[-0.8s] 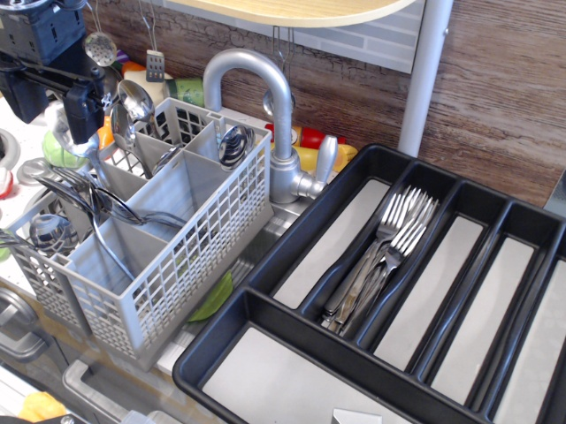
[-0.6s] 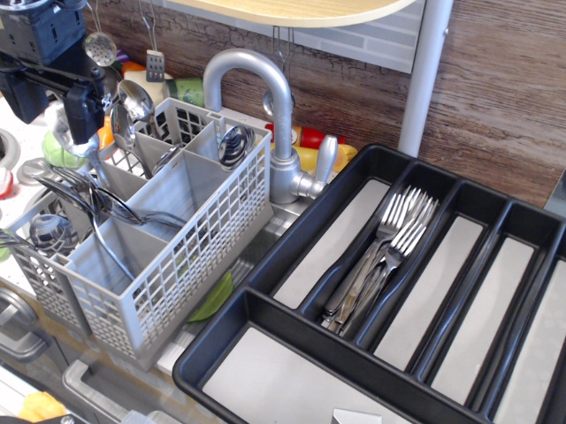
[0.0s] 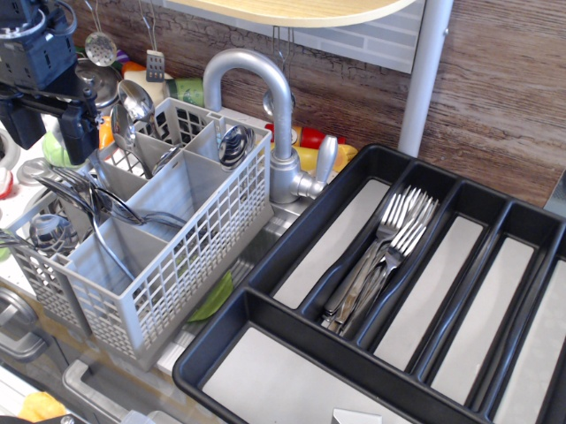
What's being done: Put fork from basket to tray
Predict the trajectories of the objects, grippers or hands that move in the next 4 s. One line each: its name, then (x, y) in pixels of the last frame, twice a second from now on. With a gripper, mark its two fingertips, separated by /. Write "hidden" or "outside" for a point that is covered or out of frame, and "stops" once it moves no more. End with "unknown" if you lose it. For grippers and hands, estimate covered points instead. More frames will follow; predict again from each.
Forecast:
silver fork: (98, 224) (98, 224) (98, 224) (98, 224) (96, 192) (141, 114) (244, 129) (331, 183) (344, 210)
black robot gripper: (28, 146)/(79, 162) (23, 153)/(74, 169) (20, 157)/(71, 172) (36, 167)/(71, 176) (43, 131)/(72, 138) (106, 42)/(138, 49) (227, 46)/(264, 54) (314, 114)/(355, 120) (324, 155)/(362, 156)

